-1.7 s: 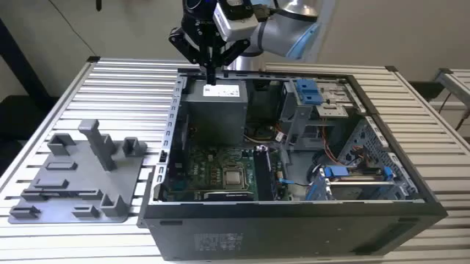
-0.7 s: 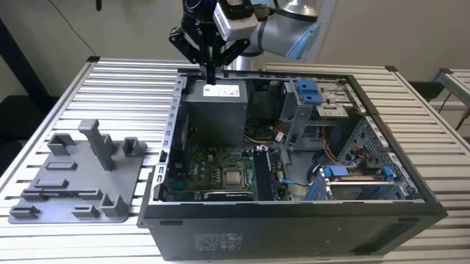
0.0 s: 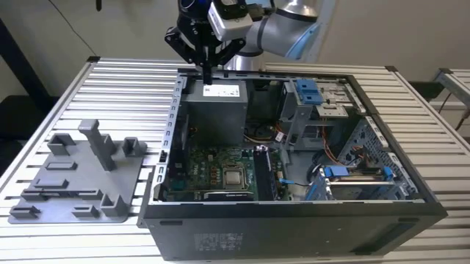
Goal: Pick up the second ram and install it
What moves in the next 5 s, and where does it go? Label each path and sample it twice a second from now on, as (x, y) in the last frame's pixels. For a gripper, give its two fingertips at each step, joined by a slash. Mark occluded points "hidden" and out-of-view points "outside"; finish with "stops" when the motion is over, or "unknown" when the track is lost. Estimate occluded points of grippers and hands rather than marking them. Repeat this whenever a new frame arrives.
gripper: (208, 81)/(208, 81) (202, 81)/(202, 81) (196, 81)/(195, 81) (189, 81)/(188, 81) (181, 81)/(181, 81) (173, 81)/(173, 81) (165, 81)/(165, 81) (159, 80)/(158, 80) (153, 80)/(152, 80) (148, 80)/(148, 80) (144, 80)/(144, 80)

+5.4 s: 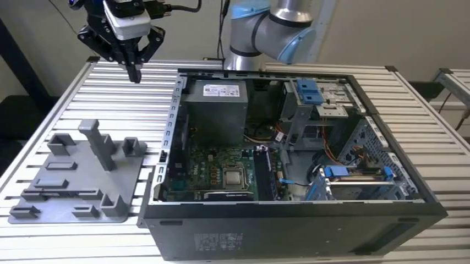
gripper: (138, 80)/(137, 80) (129, 80)/(129, 80) (121, 80)/(120, 80) (111, 80)/(111, 80) (102, 80)/(102, 80) (91, 80)/(91, 80) (81, 79)/(81, 79) (70, 79)/(70, 79) (60, 79)/(60, 79) (52, 79)/(52, 79) (52, 80)/(52, 80)

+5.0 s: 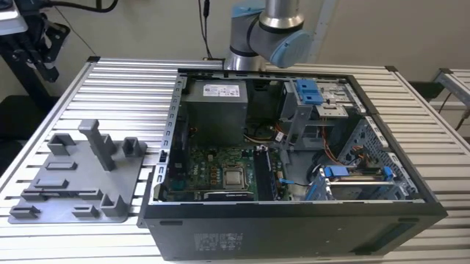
gripper: (52, 80)/(52, 80) (50, 82)/(50, 82) (47, 87)/(46, 87) (42, 91)/(42, 91) (37, 97)/(36, 97) (32, 103)/(32, 103) (26, 111)/(25, 111) (20, 118)/(20, 118) (16, 122)/(15, 122) stops

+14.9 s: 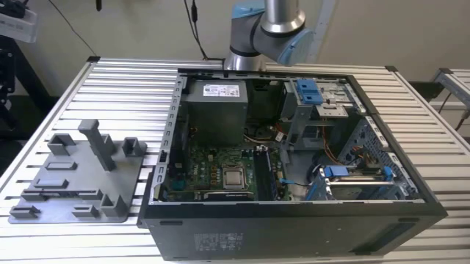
gripper: (10, 129)/(10, 130) (9, 130)/(9, 130) (8, 130)/(8, 130) (8, 130)/(8, 130) (8, 130)/(8, 130) (10, 127)/(5, 133) (13, 123)/(2, 138) (15, 119)/outside stops

